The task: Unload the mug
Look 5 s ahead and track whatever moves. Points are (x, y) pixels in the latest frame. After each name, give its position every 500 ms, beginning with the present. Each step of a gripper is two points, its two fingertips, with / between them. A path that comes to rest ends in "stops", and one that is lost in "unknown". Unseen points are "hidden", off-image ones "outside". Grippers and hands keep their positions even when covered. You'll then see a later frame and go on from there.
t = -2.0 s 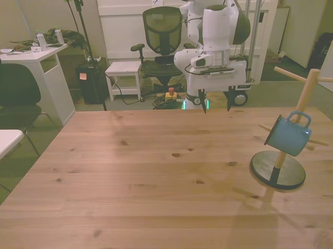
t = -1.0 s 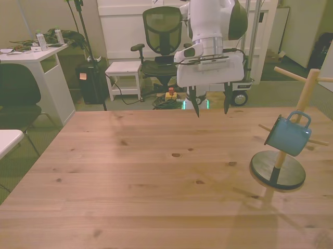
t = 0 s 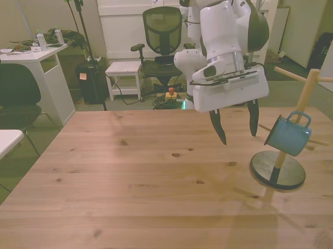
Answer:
blue enamel mug: (288, 134) (288, 134) (288, 134) (288, 134) (289, 135) (288, 135) (290, 135) (291, 133) (290, 130) (291, 127) (292, 124)
gripper: (227, 141)/(253, 133) (238, 142)/(263, 133) (244, 146)/(267, 136) (254, 154)/(276, 141) (269, 165)/(289, 150) (273, 164)/(292, 149) (280, 151)/(292, 140) (280, 144)/(284, 141) (278, 139)/(278, 139) (279, 135)/(279, 135) (281, 131)/(281, 131)

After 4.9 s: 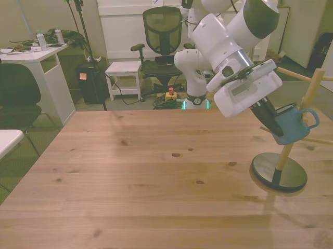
blue enamel mug: (292, 125) (291, 124) (288, 127) (281, 127) (257, 125) (212, 127) (184, 137) (176, 149) (170, 152) (167, 155) (165, 155)
gripper: (281, 132)/(281, 132) (280, 131)/(280, 131) (272, 139)/(272, 139) (274, 135)/(274, 135) (247, 132)/(247, 132) (194, 131)/(194, 131) (170, 142)/(170, 142) (165, 155)/(165, 155) (159, 156)/(159, 156) (157, 160)/(157, 160) (154, 159)/(154, 159)

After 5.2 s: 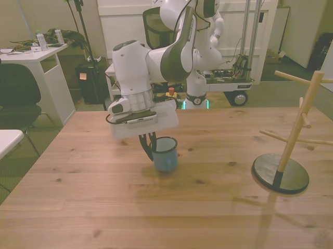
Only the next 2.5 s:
gripper: (155, 158)/(155, 158) (153, 158)/(153, 158) (153, 158)/(153, 158) (149, 158)/(156, 157) (145, 150)/(163, 146) (157, 131)/(183, 124)

